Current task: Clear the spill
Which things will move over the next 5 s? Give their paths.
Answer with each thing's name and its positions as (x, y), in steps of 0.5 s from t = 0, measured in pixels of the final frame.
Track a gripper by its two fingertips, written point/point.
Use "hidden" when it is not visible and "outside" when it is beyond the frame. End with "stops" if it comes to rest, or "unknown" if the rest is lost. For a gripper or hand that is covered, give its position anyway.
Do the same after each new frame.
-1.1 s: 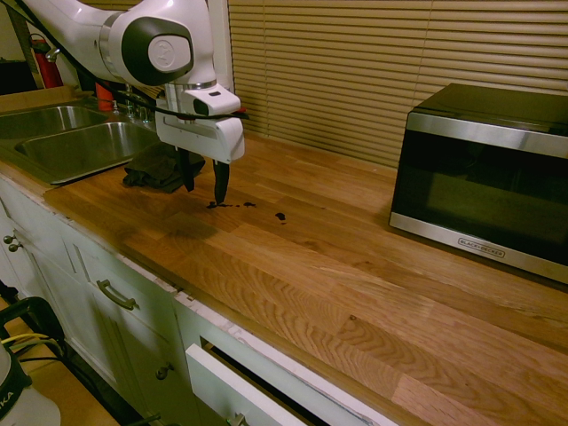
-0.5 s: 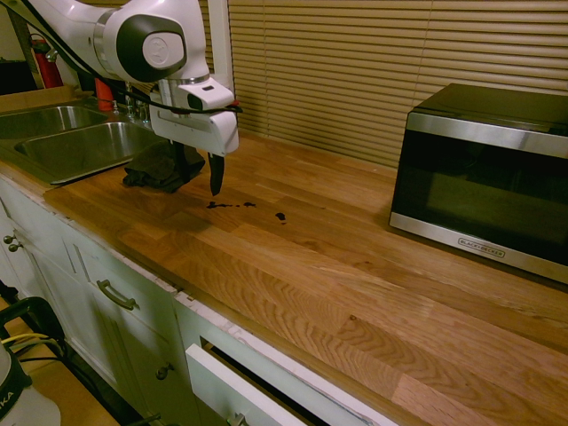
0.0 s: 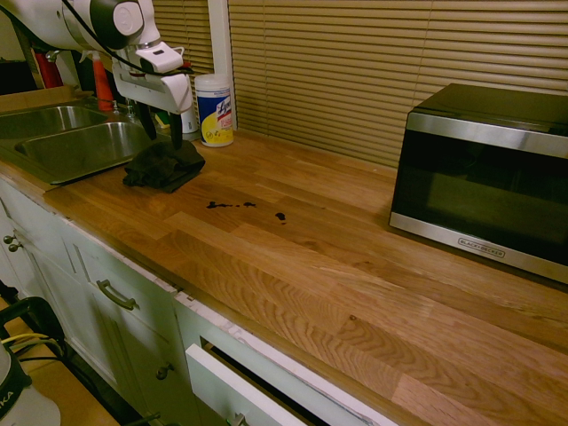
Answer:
dark cloth: (164, 166) (164, 166) (164, 166) (164, 166) (167, 167) (175, 171) (189, 178) (209, 189) (234, 200) (260, 211) (271, 215)
robot gripper: (154, 139)/(177, 149) (148, 142)/(169, 151) (148, 150)/(168, 159) (151, 158)/(166, 164) (157, 160)/(168, 165) (167, 163)/(177, 167) (183, 169)/(193, 173) (204, 180)/(213, 184) (230, 191)/(238, 196) (259, 202)/(266, 208) (269, 206)/(276, 212)

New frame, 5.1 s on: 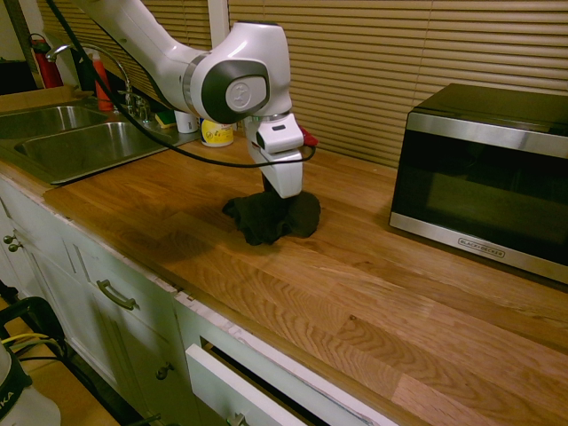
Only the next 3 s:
dark cloth: (272, 216) (249, 202) (205, 180) (180, 165) (165, 162) stops
robot gripper: (271, 207)/(278, 212) (241, 185)/(249, 190) (197, 162)/(206, 166) (171, 148)/(180, 153) (154, 147)/(164, 152) (149, 146)/(161, 151) (146, 144)/(162, 151)

